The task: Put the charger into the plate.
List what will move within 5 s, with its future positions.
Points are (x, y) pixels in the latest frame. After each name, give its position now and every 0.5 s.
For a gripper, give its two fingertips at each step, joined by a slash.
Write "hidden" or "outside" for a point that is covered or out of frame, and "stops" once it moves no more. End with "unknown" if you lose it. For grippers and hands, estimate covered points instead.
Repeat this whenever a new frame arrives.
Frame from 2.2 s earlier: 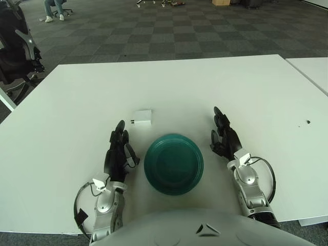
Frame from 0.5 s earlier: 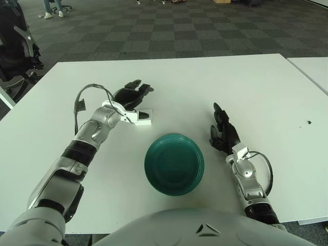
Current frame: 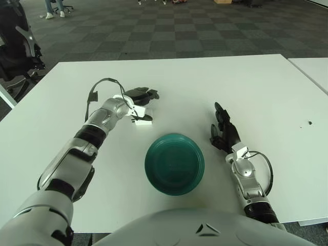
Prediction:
white charger: (143, 117) (143, 117) (143, 117) (143, 117) (143, 117) (141, 117) (138, 116) (135, 114) (132, 114) (130, 116) (133, 112)
left gripper: (152, 119)/(158, 97) (154, 127)/(161, 106) (154, 127)/(162, 106) (153, 129)/(161, 106) (153, 129)/(160, 107) (151, 128)/(155, 110) (148, 125)/(149, 114) (140, 119)/(143, 113) (138, 120)/(142, 113) (135, 122)/(141, 115) (136, 119)/(146, 111)

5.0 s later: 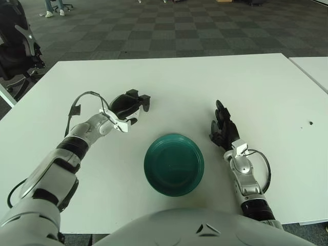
white charger: (133, 112) (148, 108) (155, 115) (163, 123) (174, 136) (179, 143) (175, 150) (171, 156) hidden hidden (172, 145)
left gripper: (136, 119)/(146, 111) (145, 114)/(157, 107) (152, 123)/(166, 117) (160, 132)/(175, 127) (168, 147)/(185, 145) (173, 154)/(190, 155) (170, 162)/(187, 160) (167, 171)/(185, 165) (164, 181)/(193, 162) (162, 188)/(203, 160) (162, 183)/(206, 147)
right gripper: (213, 120)/(217, 100) (212, 120)/(216, 100) (211, 120)/(215, 100) (210, 120)/(215, 99) (210, 118)/(214, 98) (209, 118)/(212, 98) stops

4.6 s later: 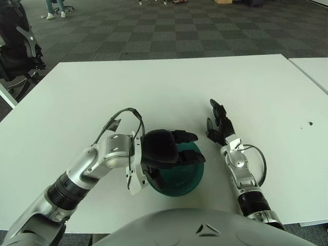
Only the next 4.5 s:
left gripper: (162, 189)/(205, 160) (162, 182)/(207, 144) (172, 172)/(206, 125) (157, 150)/(170, 114) (141, 129)/(134, 103) (131, 126)/(119, 107) (128, 131)/(119, 114) (129, 138)/(123, 117) (133, 147)/(128, 122) (139, 153)/(133, 125)
right gripper: (208, 118)/(211, 99) (209, 118)/(211, 99) (208, 119)/(210, 100) (208, 120)/(209, 100) (208, 120)/(208, 100) (208, 120)/(208, 100) (209, 121)/(208, 100) (212, 125)/(213, 103) (218, 130)/(221, 107) (221, 135)/(225, 111)

